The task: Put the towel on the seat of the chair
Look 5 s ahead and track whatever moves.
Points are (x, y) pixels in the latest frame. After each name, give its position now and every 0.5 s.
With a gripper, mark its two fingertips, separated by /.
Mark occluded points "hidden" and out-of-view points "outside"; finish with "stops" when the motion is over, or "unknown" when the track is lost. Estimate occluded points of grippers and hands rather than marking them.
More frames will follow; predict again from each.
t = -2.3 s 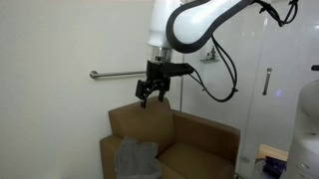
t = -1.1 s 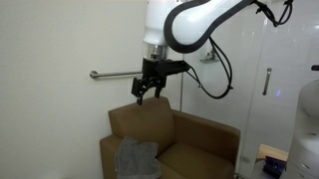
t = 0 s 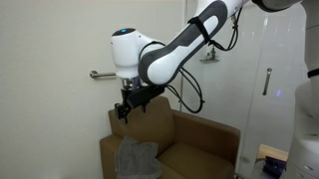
gray towel: (138, 160) (138, 160) (138, 160) (138, 160) (138, 160) (138, 161) (138, 161) (138, 160) (140, 155) (143, 149) (150, 143)
gripper: (143, 112)/(127, 121) (144, 114)/(128, 123) (145, 127)/(130, 136) (145, 139)/(129, 148) (146, 151)/(130, 159) (144, 156)/(134, 161) (144, 158)/(141, 159) (144, 155)/(142, 156) (143, 145)/(141, 145) (151, 136)/(149, 137) (157, 130)/(156, 131)

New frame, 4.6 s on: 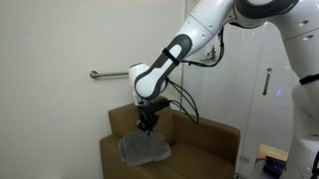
gray towel: (144, 148) (152, 143) (163, 141) (172, 140) (178, 137) (180, 144) (179, 155) (180, 158) (180, 163) (180, 166) (180, 166)
gripper: (152, 135)/(150, 136) (159, 129)/(158, 130) (170, 128)/(168, 128) (177, 129)/(176, 129) (185, 124)/(183, 125) (185, 135)/(184, 136) (184, 147)/(183, 147) (185, 148)/(184, 149) (185, 147)/(183, 149) (186, 145)/(179, 150) (185, 146)/(176, 153)

